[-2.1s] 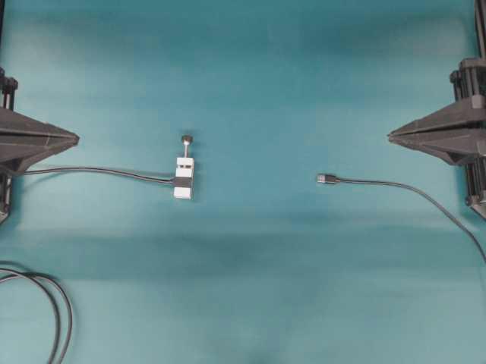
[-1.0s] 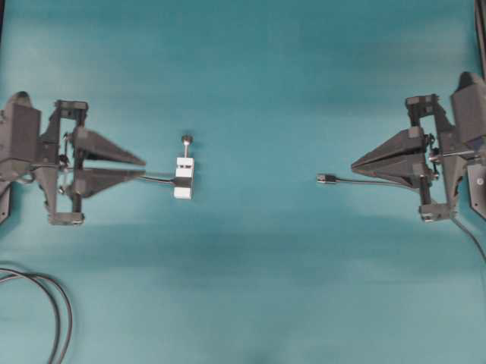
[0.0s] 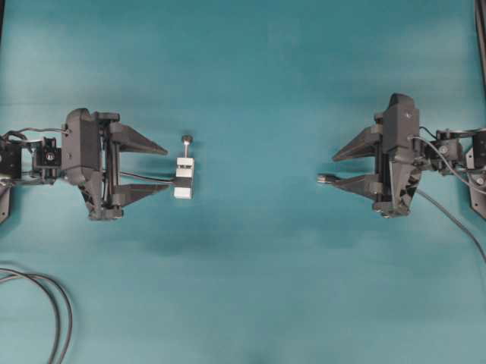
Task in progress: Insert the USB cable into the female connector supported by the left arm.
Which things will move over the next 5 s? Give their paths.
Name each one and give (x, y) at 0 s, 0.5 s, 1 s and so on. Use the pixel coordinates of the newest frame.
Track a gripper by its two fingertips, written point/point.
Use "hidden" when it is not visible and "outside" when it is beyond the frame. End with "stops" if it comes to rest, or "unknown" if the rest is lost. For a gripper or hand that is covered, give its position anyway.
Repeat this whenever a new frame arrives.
black USB cable plug: (327, 179) (327, 179) (327, 179) (327, 179) (327, 179) (327, 180) (324, 184) (320, 188) (302, 179) (287, 174) (269, 175)
robot's right gripper: (333, 183)/(336, 150) (334, 183)/(337, 151) (338, 186)/(340, 155) (335, 188)/(336, 162) (336, 192)/(336, 172) (335, 194)/(336, 175) (334, 194)/(334, 181) (326, 194)/(326, 181) (306, 186)/(306, 172) (290, 181)/(291, 167) (270, 182)/(271, 169)

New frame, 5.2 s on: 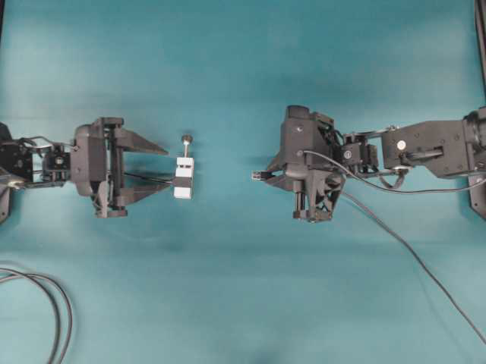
black USB cable plug: (262, 176) (249, 177) (241, 177) hidden hidden hidden hidden hidden hidden hidden hidden
robot's left gripper: (173, 147)/(173, 189) (178, 148)/(179, 190) (178, 148)/(179, 190) (180, 149)/(181, 191) (181, 150)/(181, 191) (182, 150)/(182, 192) (182, 150)/(183, 191) (183, 150)/(183, 192) (183, 150)/(183, 191) (183, 150)/(184, 191) (185, 153)/(185, 195)
robot's right gripper: (265, 183)/(265, 169) (252, 182)/(252, 168) (232, 187)/(233, 173) (221, 187)/(221, 173) (210, 187)/(210, 174) (206, 188)/(207, 174) (205, 188)/(206, 174) (202, 188)/(202, 174) (201, 188)/(202, 174) (199, 189)/(200, 175) (199, 190)/(198, 176)

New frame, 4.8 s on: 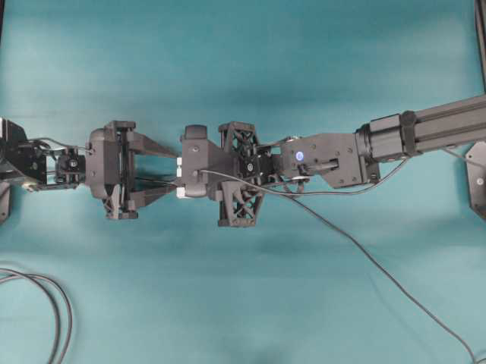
female connector in white clamp: (185, 174) (185, 175) (186, 175) (186, 176) (186, 176) hidden hidden hidden hidden (182, 191) (182, 191)
robot's left gripper: (184, 151)/(184, 193) (185, 155)/(185, 197) (186, 158)/(185, 200) (187, 159)/(186, 200) (187, 159)/(186, 200) (189, 159)/(188, 201) (189, 159)/(188, 201) (190, 159)/(188, 201) (187, 158)/(186, 200) (160, 176)/(156, 215) (142, 172)/(137, 212)
robot's right gripper: (199, 190)/(199, 176) (197, 189)/(196, 175) (195, 189)/(195, 175) (196, 188)/(195, 174) (194, 186)/(193, 172) (187, 187)/(186, 173) (186, 188)/(184, 174) (185, 188)/(184, 174) (188, 190)/(186, 176) (212, 201)/(210, 168) (261, 200)/(259, 166)

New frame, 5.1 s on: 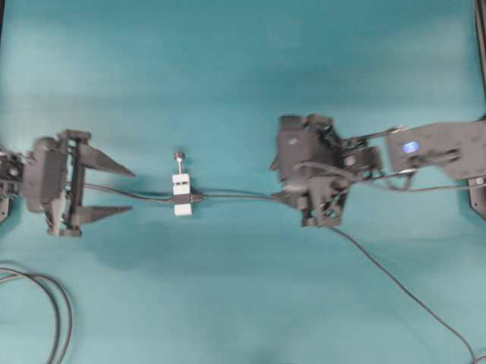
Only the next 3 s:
robot's left gripper: (137, 170)/(133, 211) (101, 153)/(97, 199) (70, 143)/(65, 194) (71, 144)/(66, 194) (67, 141)/(62, 192) (63, 144)/(57, 194) (59, 141)/(54, 192)
robot's right gripper: (268, 199)/(266, 165) (303, 189)/(301, 152) (342, 184)/(339, 145) (408, 181)/(402, 138) (417, 178)/(414, 138) stops

